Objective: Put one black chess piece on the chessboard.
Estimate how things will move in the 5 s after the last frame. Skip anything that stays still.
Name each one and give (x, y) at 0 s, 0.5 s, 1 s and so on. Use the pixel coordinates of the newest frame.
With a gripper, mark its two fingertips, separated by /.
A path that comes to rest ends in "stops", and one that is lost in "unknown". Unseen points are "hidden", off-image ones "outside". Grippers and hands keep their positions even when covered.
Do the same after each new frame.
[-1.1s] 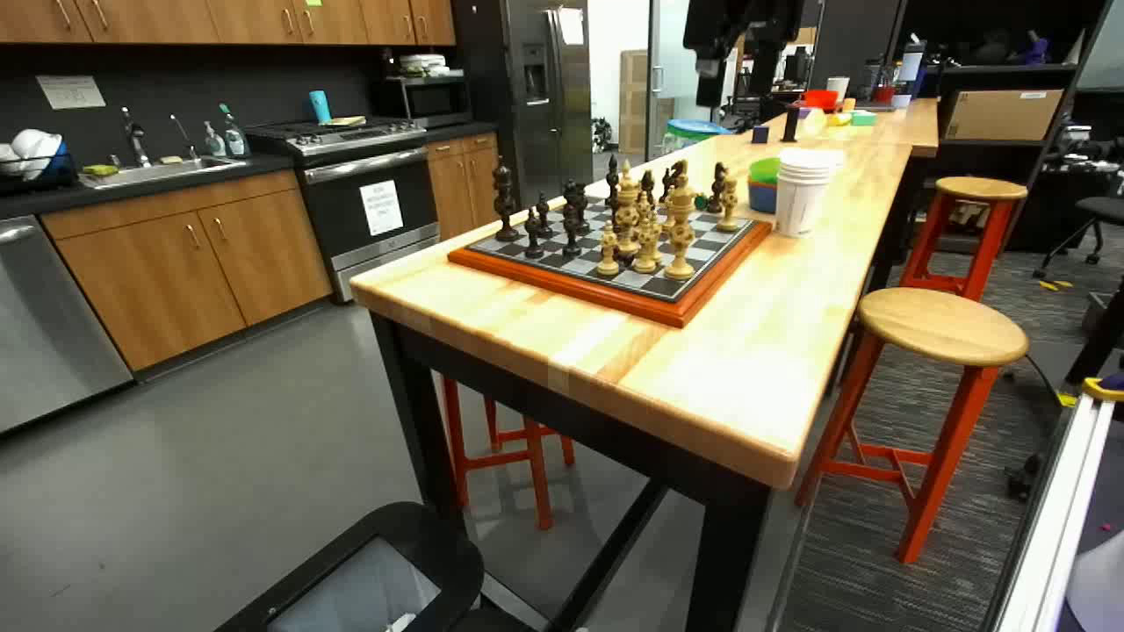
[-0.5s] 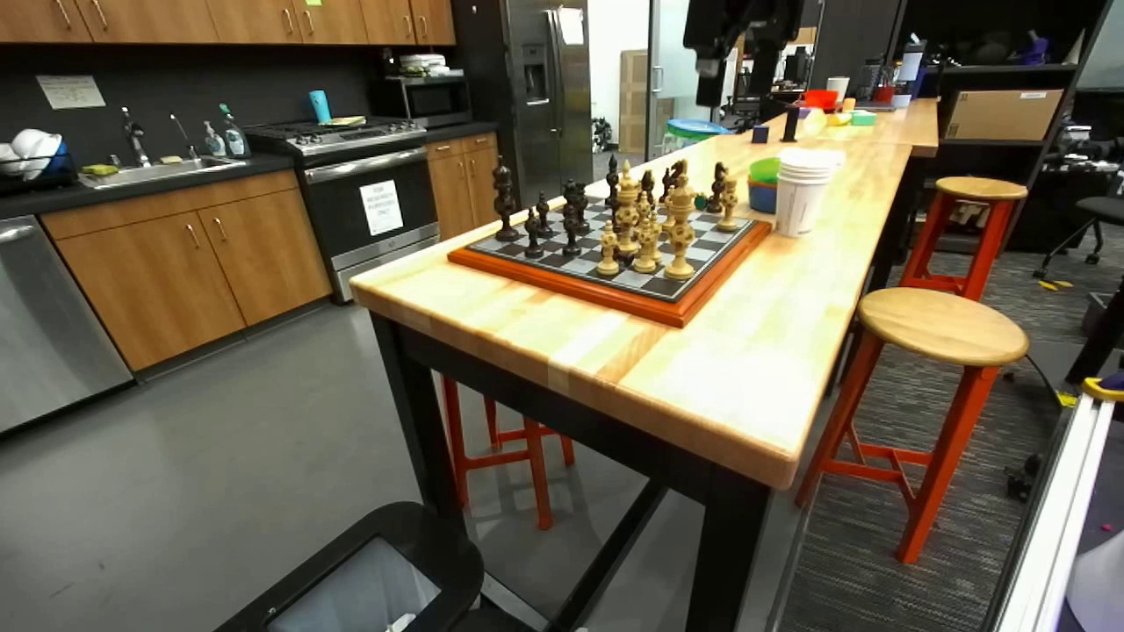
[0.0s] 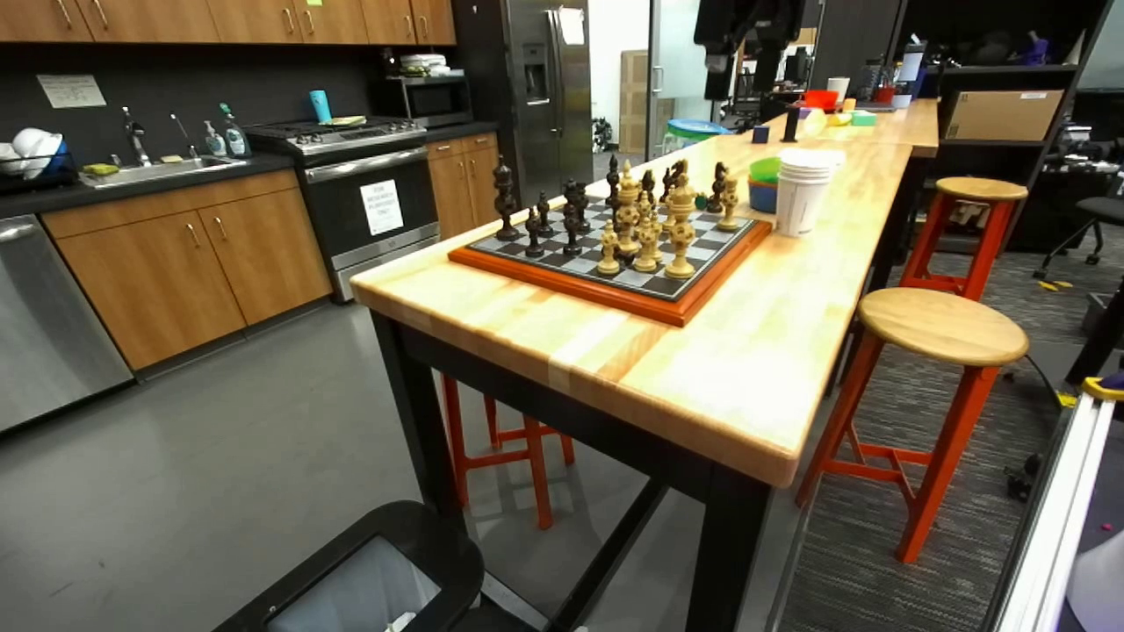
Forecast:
black chess knight: (718, 188) (718, 188) (718, 188) (718, 188) (718, 188) (718, 188) (718, 188) (717, 188) (723, 173) (726, 163) (720, 170)
gripper: (758, 97)/(716, 105) (767, 92)/(738, 98) (758, 97)/(730, 104) (739, 123)/(711, 131) (741, 148)/(713, 158) (739, 159)/(712, 167) (735, 168)/(712, 175) (724, 175)/(718, 177) (730, 162)/(726, 163) (740, 129)/(736, 129) (729, 135)/(726, 134)

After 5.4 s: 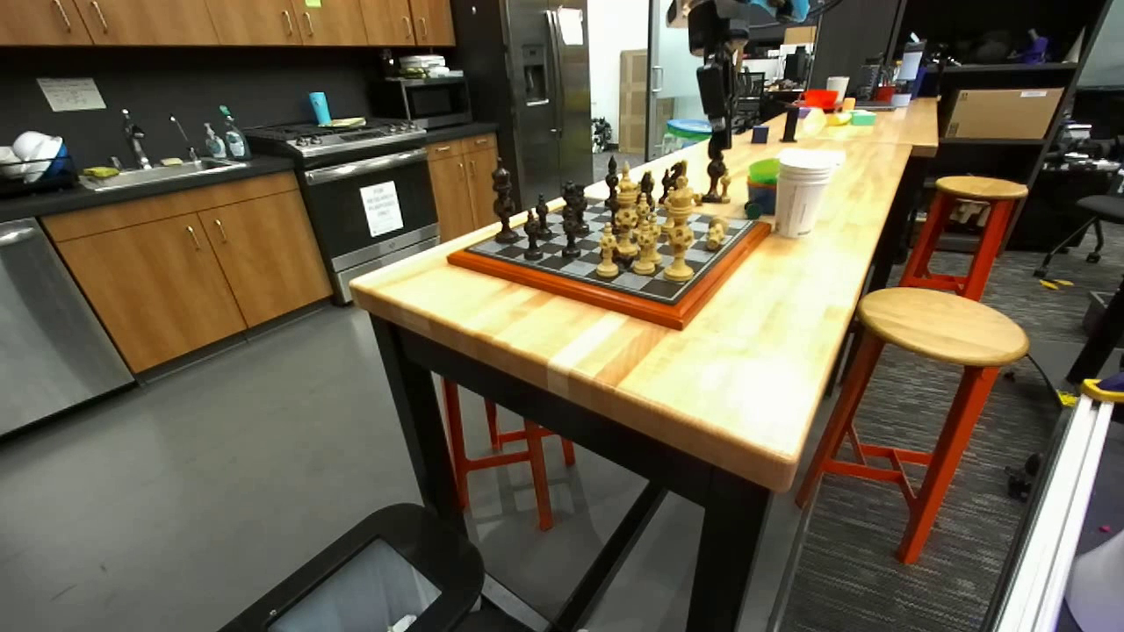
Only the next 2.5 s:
black chess knight: (715, 176) (709, 185) (706, 190) (707, 192) stops
light wooden chess piece: (715, 233) (702, 232) (691, 231) (684, 230) stops
gripper: (724, 152)/(722, 151) (719, 162)/(717, 161) (713, 167)/(711, 167) (716, 169)/(714, 169) (713, 185)/(711, 187) (714, 163)/(704, 169)

